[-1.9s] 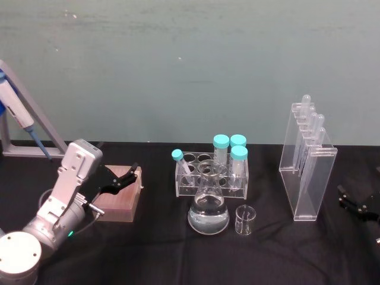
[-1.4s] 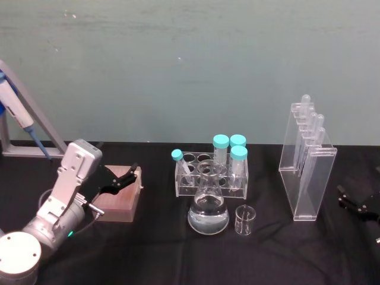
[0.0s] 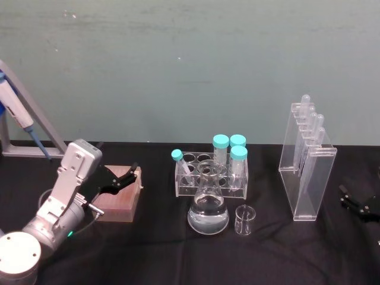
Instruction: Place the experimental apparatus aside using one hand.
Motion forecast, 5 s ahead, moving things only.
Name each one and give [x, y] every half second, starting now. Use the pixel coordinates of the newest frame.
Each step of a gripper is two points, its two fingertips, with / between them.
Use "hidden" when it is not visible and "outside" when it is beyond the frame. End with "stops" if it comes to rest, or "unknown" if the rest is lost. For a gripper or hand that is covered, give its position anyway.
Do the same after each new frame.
robot's right gripper: [345, 191]/outside [349, 188]/outside [334, 174]/[376, 157] [313, 151]/[357, 138] [309, 146]/[352, 137] [304, 147]/[347, 141] [300, 149]/[341, 142] [301, 147]/[342, 141] [299, 145]/[340, 140] [299, 144]/[340, 140] [297, 142]/[337, 139]

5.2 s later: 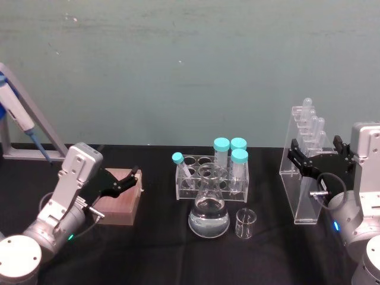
robot's right gripper: [296, 142]/[336, 139] [296, 143]/[336, 140] [296, 142]/[336, 139] [296, 142]/[336, 139] [297, 141]/[337, 138] [297, 141]/[337, 138] [297, 141]/[337, 138] [297, 141]/[337, 138] [301, 140]/[332, 138] [304, 140]/[329, 138] [304, 140]/[329, 138]

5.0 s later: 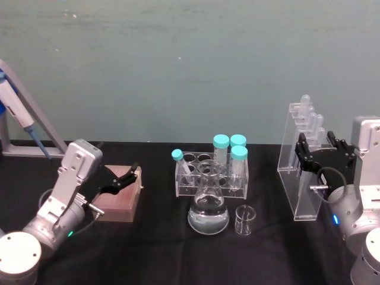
clear acrylic rack with droppers: [305, 162] [304, 162] [306, 160] [308, 157] [311, 155] [318, 154] [328, 153] [337, 152] [347, 151] [358, 151] [368, 151]
robot's right gripper: [304, 140]/[329, 138] [305, 139]/[329, 138] [305, 137]/[329, 136] [308, 135]/[332, 134] [312, 134]/[336, 132] [320, 133]/[344, 131] [329, 132]/[354, 131] [338, 131]/[364, 130] [351, 128]/[377, 127] [359, 129]/outside [371, 129]/outside

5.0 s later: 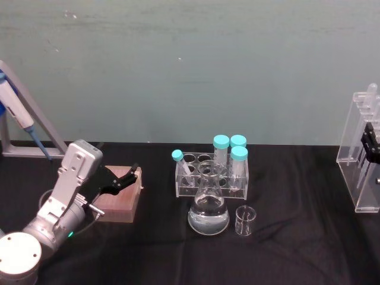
clear acrylic rack with droppers: [368, 151] [374, 151] [377, 152] [378, 152] [377, 154] stops
robot's right gripper: [371, 129]/outside outside outside outside outside outside outside outside outside outside [379, 134]/outside

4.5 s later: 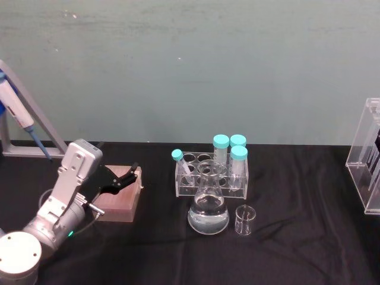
robot's right gripper: outside [379, 134]/outside [376, 134]/outside [376, 133]/outside [377, 135]/outside [379, 137]/outside [379, 138]/outside [371, 142]/outside [346, 148]/outside [325, 153]/[361, 135] [313, 168]/[343, 147]

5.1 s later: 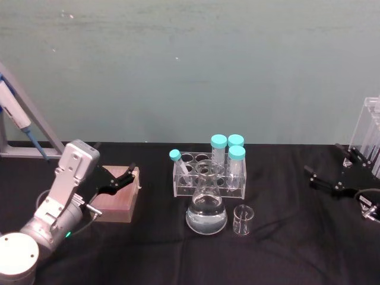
robot's right gripper: [311, 170]/[340, 149] [296, 181]/[321, 159] [279, 193]/[301, 169] [265, 203]/[283, 176] [254, 214]/[269, 184] [245, 222]/[258, 191] [242, 227]/[254, 196] [240, 229]/[252, 198] [238, 230]/[249, 200] stops

